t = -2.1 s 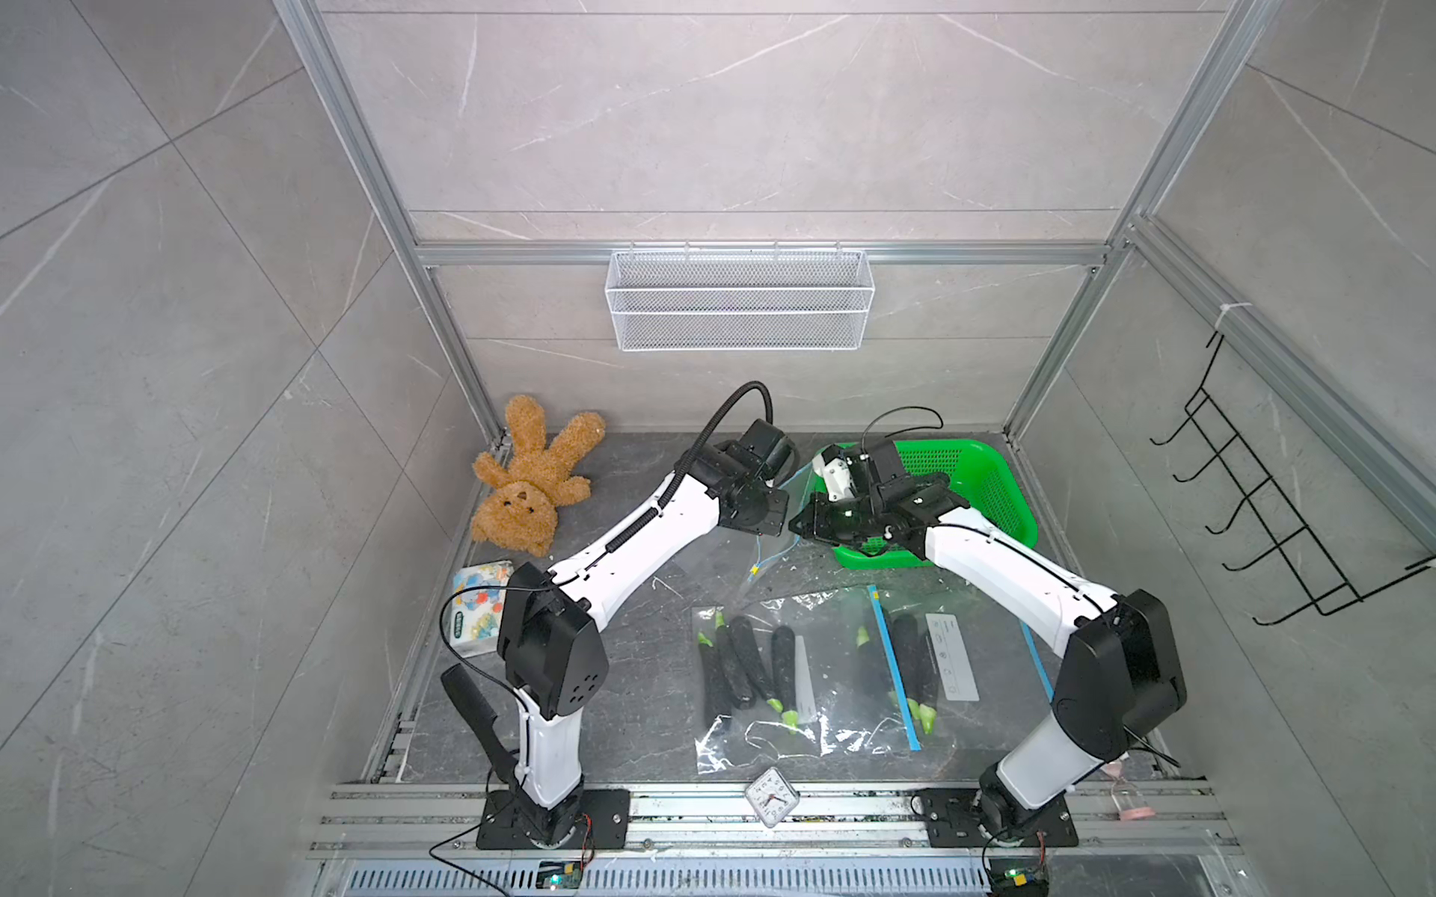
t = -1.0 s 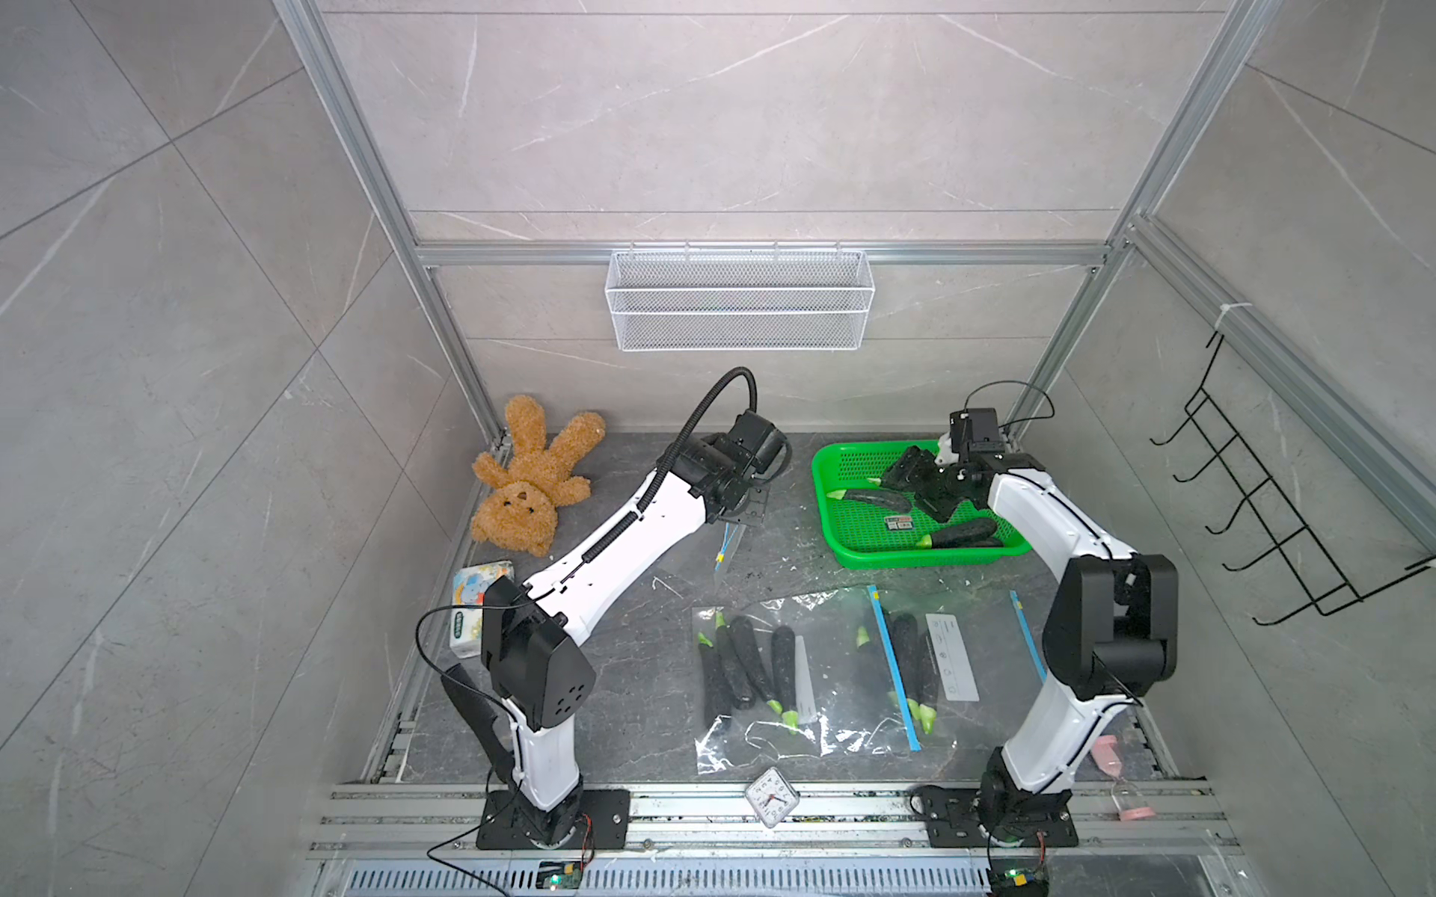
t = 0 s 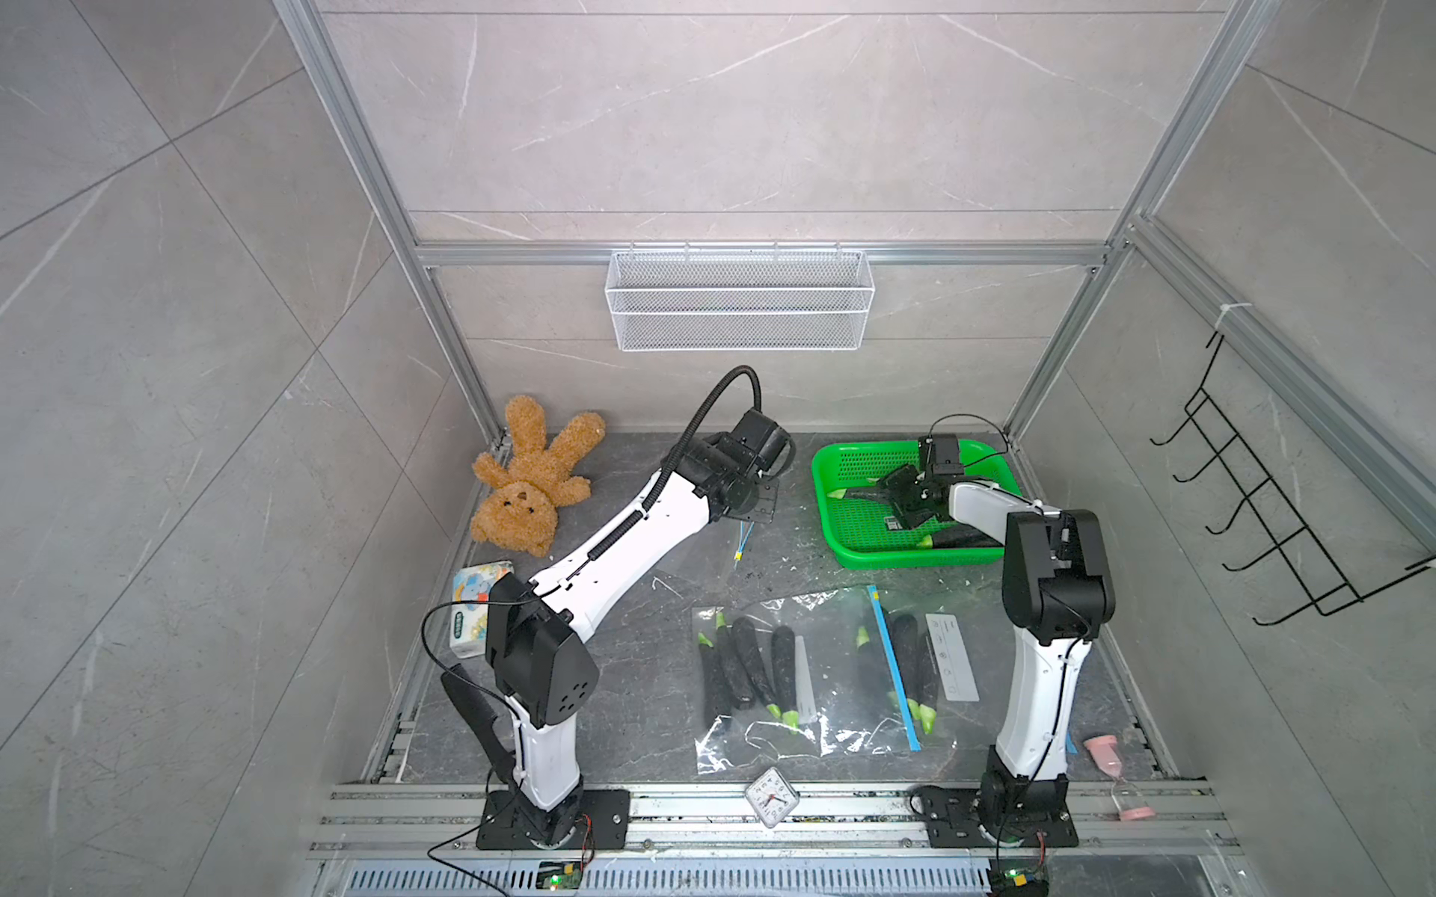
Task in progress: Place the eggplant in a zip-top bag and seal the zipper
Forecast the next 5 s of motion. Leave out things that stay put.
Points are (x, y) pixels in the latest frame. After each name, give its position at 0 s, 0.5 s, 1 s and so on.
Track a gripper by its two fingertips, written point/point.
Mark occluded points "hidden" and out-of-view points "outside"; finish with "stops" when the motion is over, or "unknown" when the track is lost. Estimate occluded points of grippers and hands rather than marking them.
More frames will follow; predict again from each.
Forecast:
dark eggplant with green stem: (868, 493) (877, 500) (884, 504) (884, 502) (884, 502) (882, 491) (889, 499) (902, 484) (894, 472) (858, 455) (781, 433)
robot's right gripper: (878, 485)/(894, 511) (883, 487)/(890, 499) (902, 488)/(909, 498) (884, 473)/(901, 496) (882, 488)/(898, 510) (885, 481)/(900, 501) (892, 491)/(901, 502) (911, 465)/(919, 475) (911, 453)/(919, 460) (846, 430)/(854, 433) (776, 416)/(785, 419)

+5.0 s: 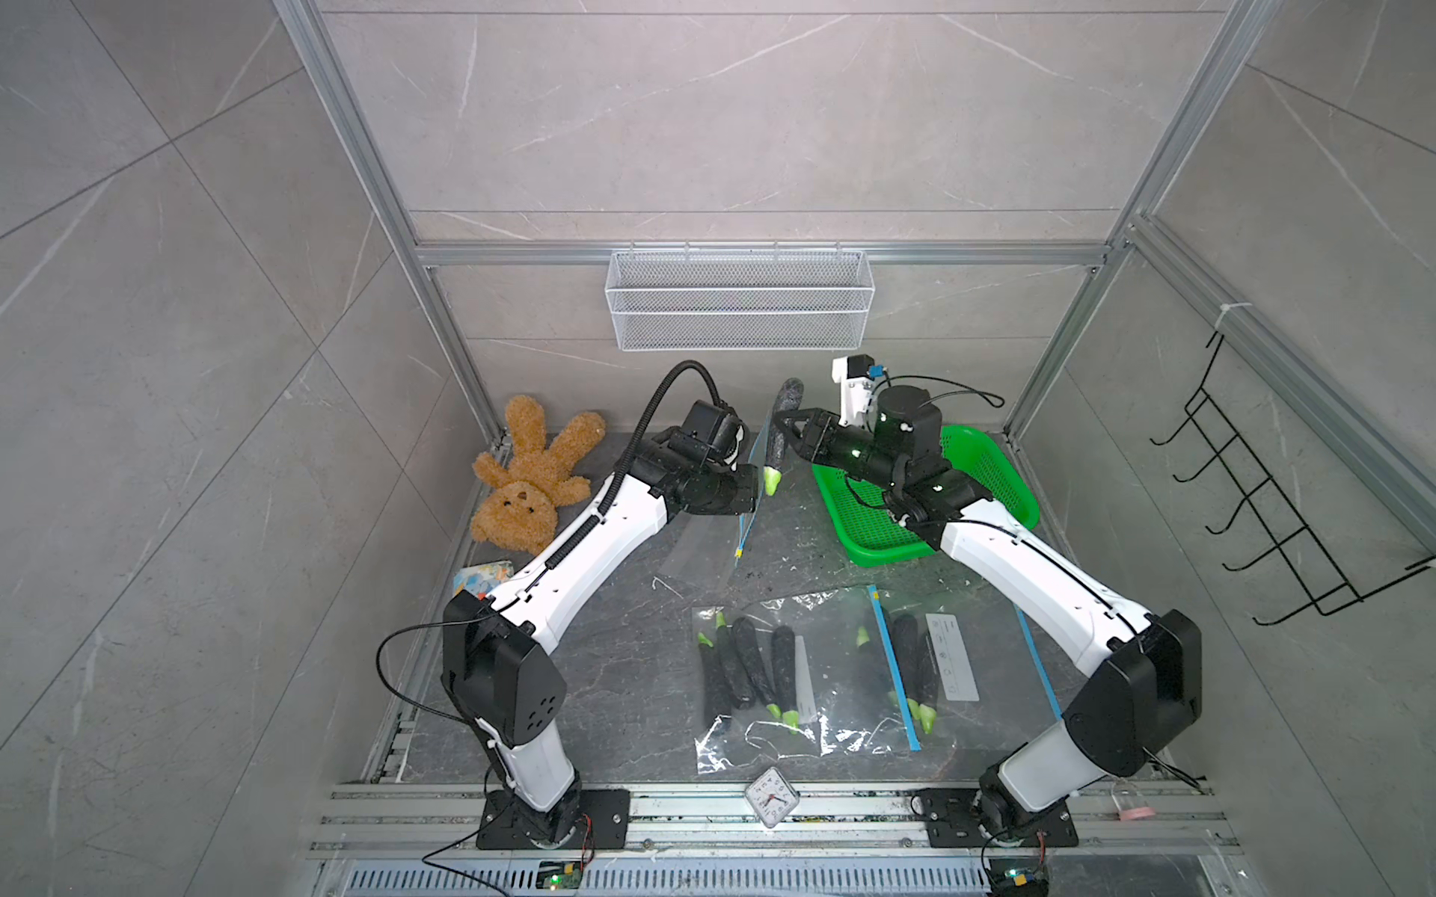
dark eggplant with green stem: (781, 433) (767, 431) (762, 454) (743, 506) (727, 542) stops
robot's right gripper: (776, 416)/(785, 419) (762, 415)/(771, 418) (759, 450)/(769, 452) (754, 448)/(774, 453) (819, 423)/(851, 437) (918, 444)/(942, 471) (919, 457)/(935, 477) (919, 467)/(936, 488) (921, 464)/(934, 481) (925, 464)/(934, 477) (931, 478)/(936, 487)

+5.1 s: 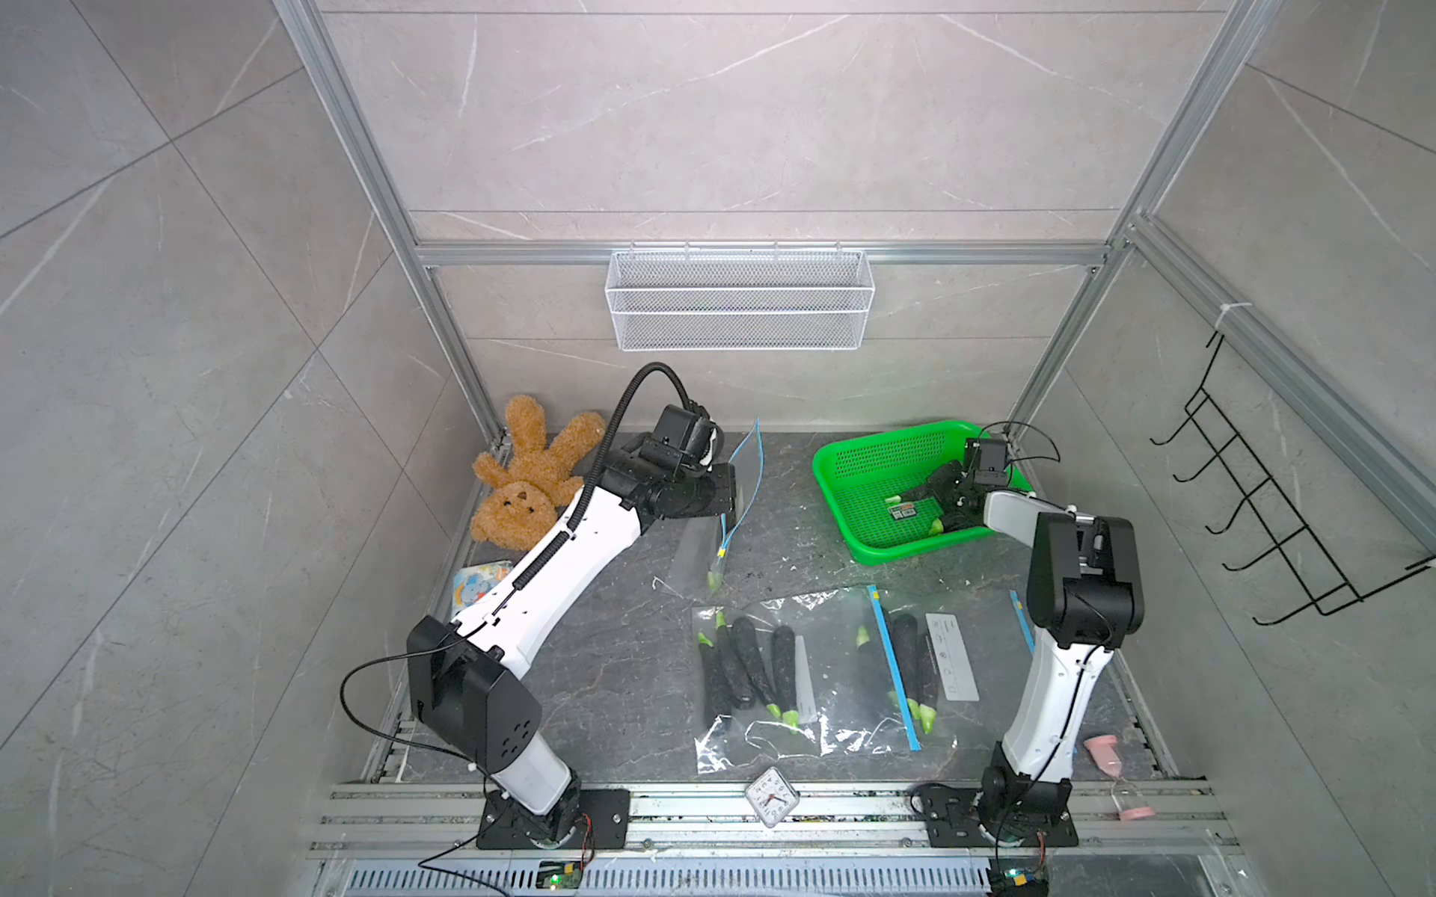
dark eggplant with green stem: (924, 489) (932, 481) (886, 444) (774, 426) (761, 445) (747, 471) (722, 549) stops
robot's right gripper: (934, 480)/(940, 489) (945, 471)/(952, 480) (891, 432)/(899, 436) (776, 412)/(787, 412) (762, 432)/(774, 431) (746, 457)/(760, 455) (749, 460)/(779, 455) (893, 418)/(934, 433) (931, 453)/(968, 474) (945, 458)/(983, 476) (940, 488)/(975, 503)

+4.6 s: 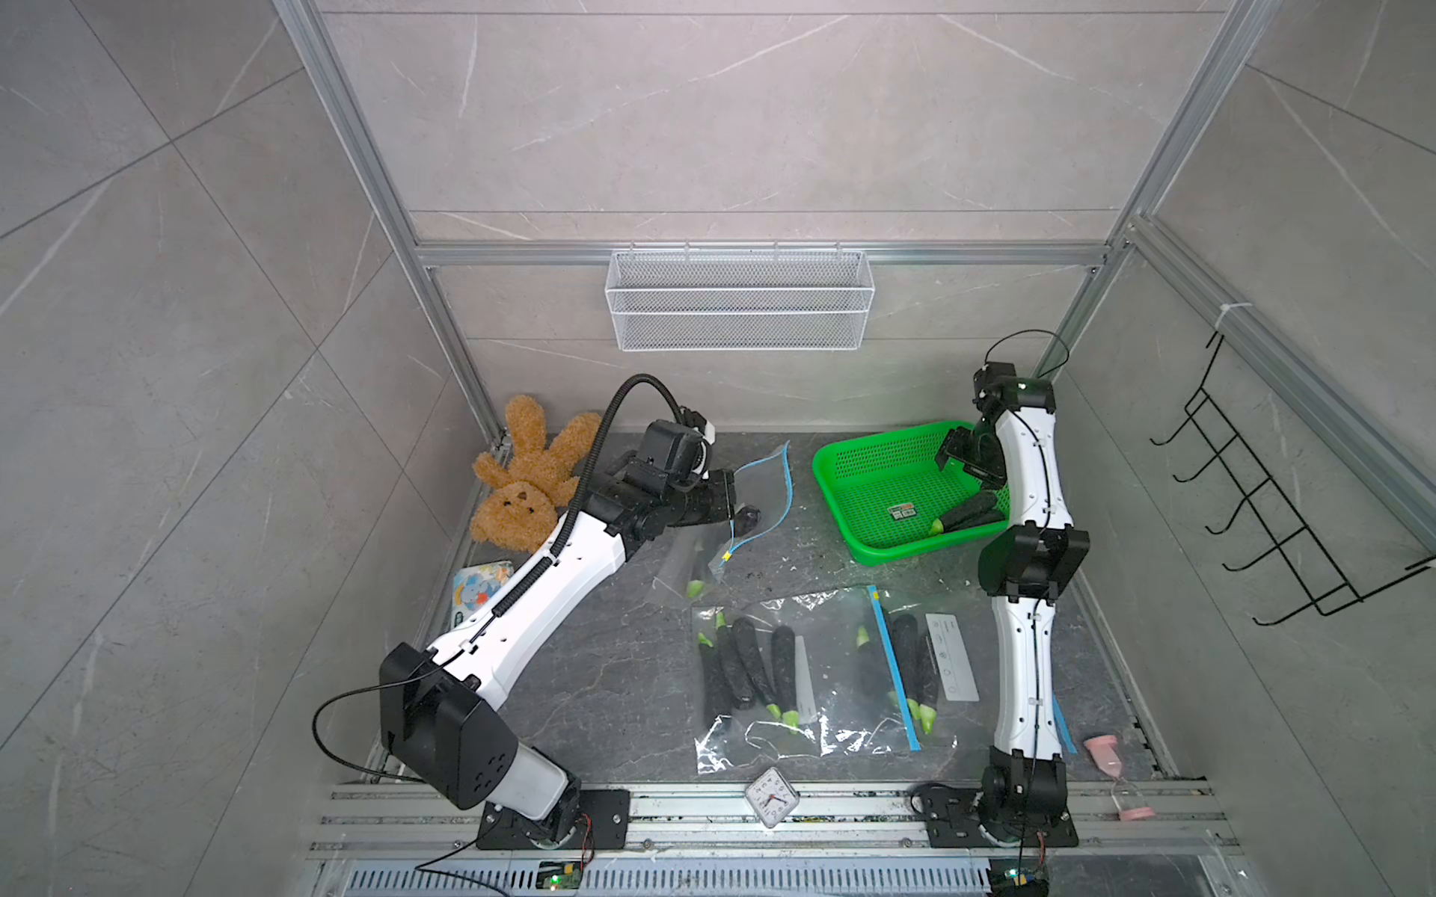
clear zip-top bag with blue zipper: (725, 525) (727, 523) (725, 523) (724, 523) (722, 523) (722, 523) (722, 523) (720, 525) (716, 517) (712, 506) (708, 497)
dark eggplant with green stem: (965, 511) (965, 511) (955, 507) (940, 499) (938, 496) (933, 459) (914, 414) (819, 392) (767, 402) (743, 406) (720, 443)
robot's left gripper: (734, 497)/(735, 497) (737, 494)/(738, 494) (734, 492)/(734, 492) (731, 491)/(731, 491) (729, 492)/(730, 492) (729, 492)/(729, 492) (729, 493)/(729, 493) (724, 495)/(725, 495) (721, 477)/(721, 477) (706, 456)/(706, 456) (704, 452)/(704, 452)
robot's right gripper: (944, 469)/(981, 486) (939, 491)/(973, 506) (935, 501)/(965, 514) (927, 503)/(944, 510) (923, 500)/(936, 505) (923, 473)/(935, 478) (912, 418)/(927, 421) (807, 403)/(823, 403) (746, 416)/(761, 416) (731, 417)/(746, 417) (714, 419)/(728, 420)

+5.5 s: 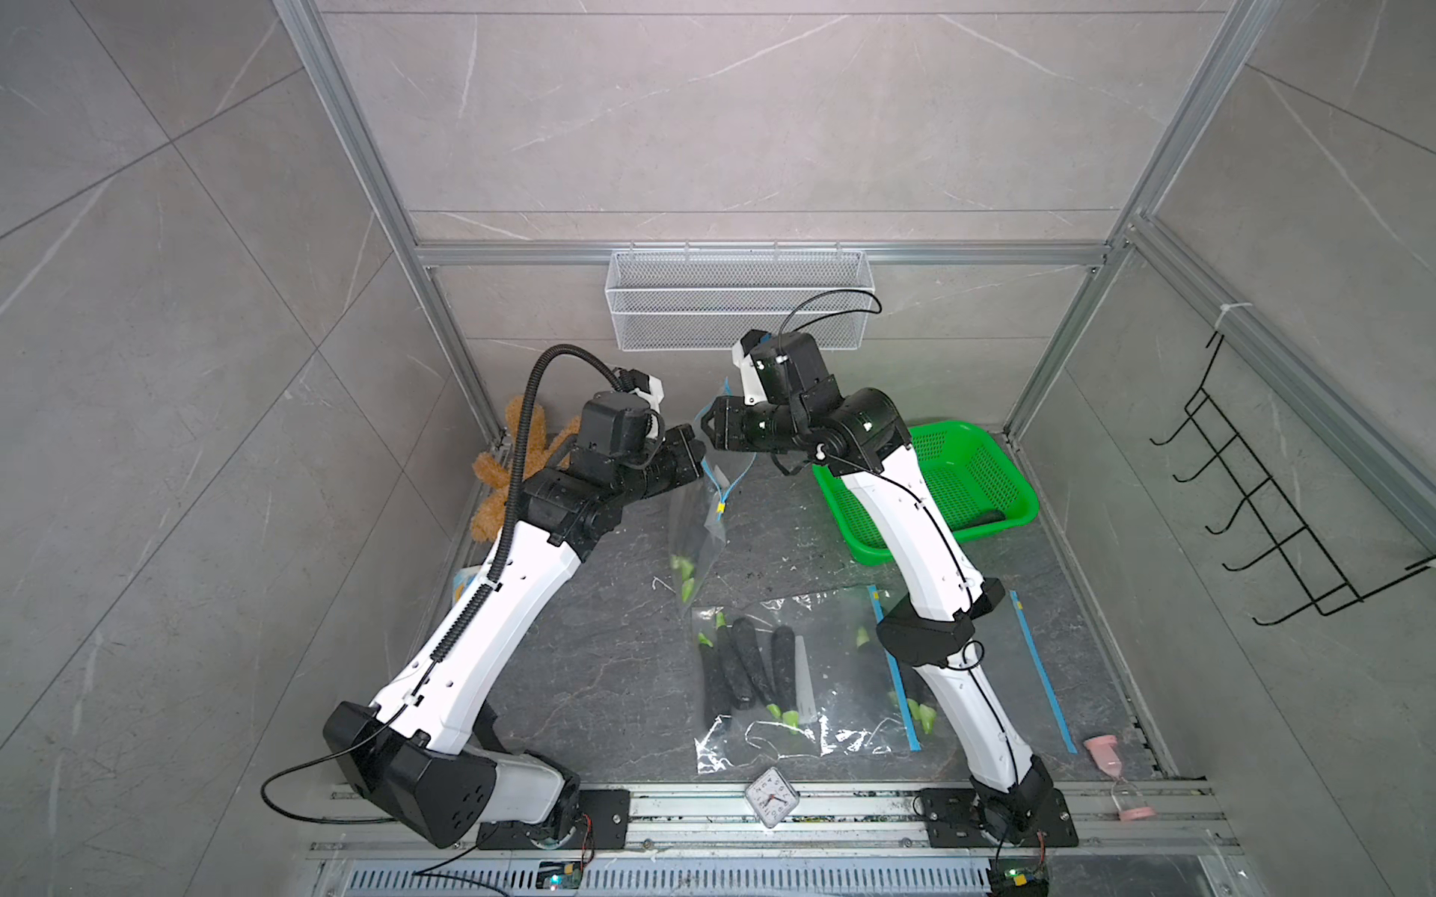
robot's right gripper: (703, 423)/(730, 424) (775, 406)/(808, 403) (924, 443)/(966, 443) (949, 463)/(994, 486) (956, 476)/(993, 505) (956, 482)/(992, 510) (953, 505)/(988, 532) (945, 484)/(979, 504) (955, 503)/(993, 522) (959, 525)/(997, 544) (957, 541)/(990, 560)

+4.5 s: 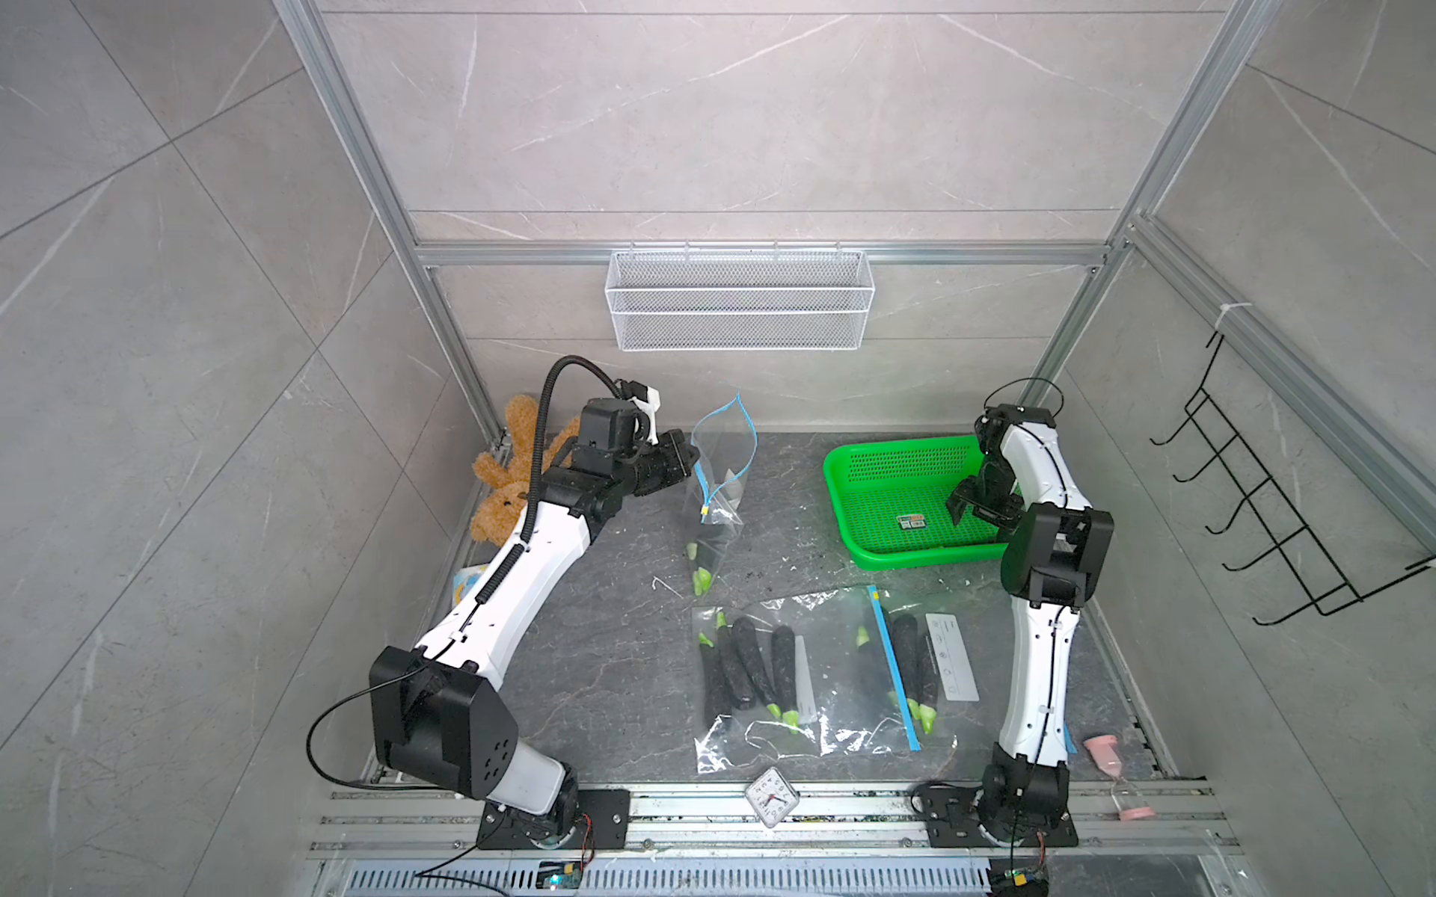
dark eggplant with green stem: (981, 540) (973, 542) (961, 528) (947, 485) (829, 416) (720, 383) (707, 413) (698, 424) (701, 507) (702, 540) (702, 538)
robot's right gripper: (959, 525)/(997, 544) (957, 541)/(990, 560) (954, 527)/(967, 536) (957, 473)/(971, 482) (815, 404)/(832, 407) (707, 365)/(724, 366) (693, 395)/(710, 396) (685, 407)/(703, 407) (682, 405)/(715, 403) (755, 385)/(800, 379) (847, 494)/(898, 487)

